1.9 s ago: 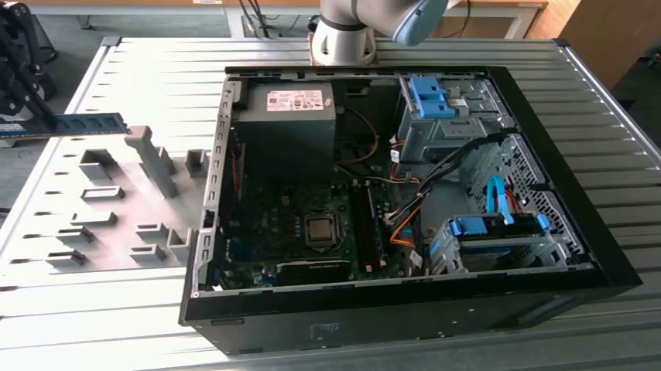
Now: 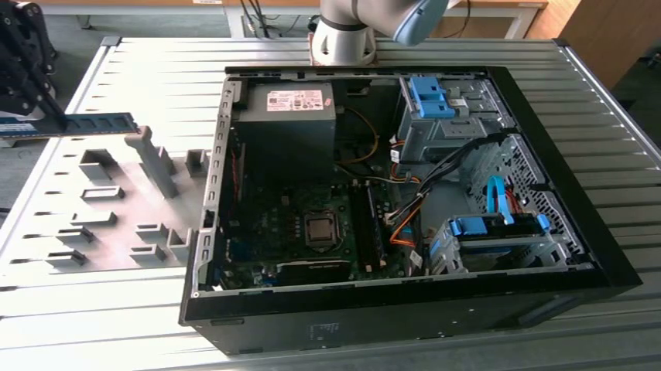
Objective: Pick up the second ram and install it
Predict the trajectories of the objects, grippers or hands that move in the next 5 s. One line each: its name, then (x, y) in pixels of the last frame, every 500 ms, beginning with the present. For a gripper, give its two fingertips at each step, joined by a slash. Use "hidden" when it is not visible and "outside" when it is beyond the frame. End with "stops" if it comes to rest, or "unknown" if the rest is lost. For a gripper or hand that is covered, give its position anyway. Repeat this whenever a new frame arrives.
blue RAM stick: (57, 126) (59, 125) (62, 125) (66, 125) (69, 125) (72, 125) (76, 125) (79, 125) (83, 125) (87, 125) (91, 125)
gripper: (68, 137)/(67, 140) (71, 137)/(69, 140) (73, 137)/(72, 140) (76, 137)/(75, 140) (79, 137)/(78, 140) (82, 137)/(80, 140) (85, 137)/(83, 140) (87, 137)/(86, 140) (91, 137)/(89, 140) (94, 137)/(93, 140) (98, 137)/(97, 140)

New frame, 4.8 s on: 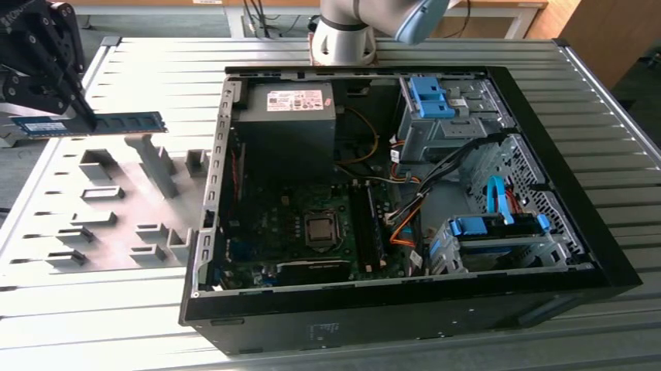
blue RAM stick: (89, 125) (94, 124) (98, 124) (103, 124) (108, 124) (113, 124) (119, 124) (124, 124) (129, 123) (134, 123) (139, 123)
gripper: (97, 137)/(95, 140) (101, 137)/(100, 139) (105, 137)/(104, 139) (110, 137)/(109, 139) (115, 137)/(114, 139) (120, 137)/(119, 139) (125, 137)/(124, 139) (131, 137)/(129, 139) (135, 137)/(134, 139) (140, 137)/(139, 139) (144, 136)/(144, 139)

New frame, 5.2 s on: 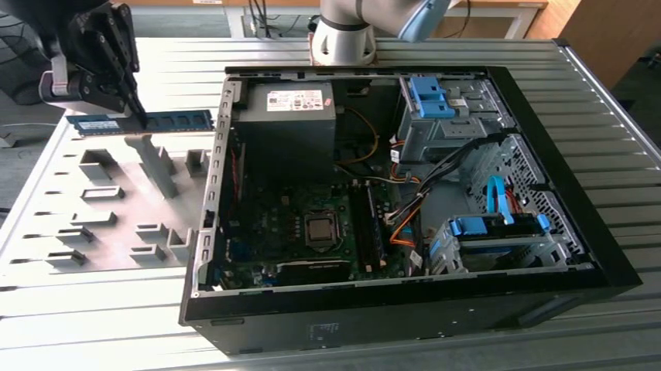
blue RAM stick: (140, 123) (145, 123) (150, 123) (155, 123) (167, 122) (180, 122) (193, 122) (205, 121) (218, 121) (231, 120) (243, 120)
gripper: (146, 136)/(145, 139) (151, 136)/(150, 139) (156, 136)/(155, 139) (160, 136)/(159, 139) (169, 136)/(168, 139) (181, 136)/(180, 139) (197, 136)/(196, 138) (210, 136)/(209, 138) (221, 136)/(221, 138) (234, 136)/(233, 138) (246, 135)/(246, 138)

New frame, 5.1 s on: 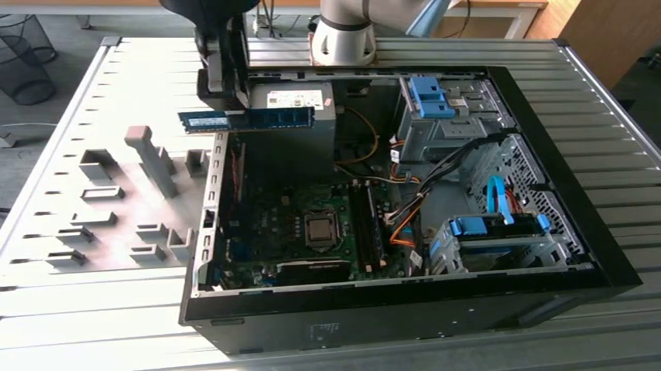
blue RAM stick: (246, 120) (260, 119) (274, 119) (288, 119) (302, 118) (316, 118) (330, 117) (346, 117) (361, 116) (375, 116) (378, 116)
gripper: (248, 135)/(248, 138) (260, 135)/(260, 138) (273, 135)/(273, 138) (286, 135)/(286, 138) (299, 135)/(299, 137) (314, 135)/(314, 137) (329, 135)/(329, 137) (342, 134)/(342, 137) (355, 134)/(355, 137) (369, 134)/(370, 137) (380, 134)/(381, 137)

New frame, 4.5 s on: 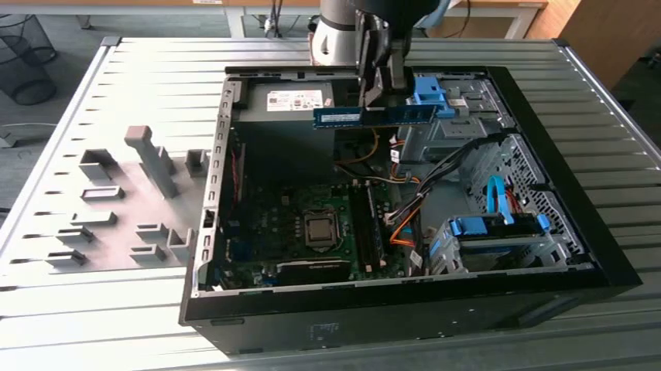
blue RAM stick: (375, 116) (378, 116) (381, 116) (384, 116) stops
gripper: (369, 134)/(370, 137) (380, 134)/(381, 137) stops

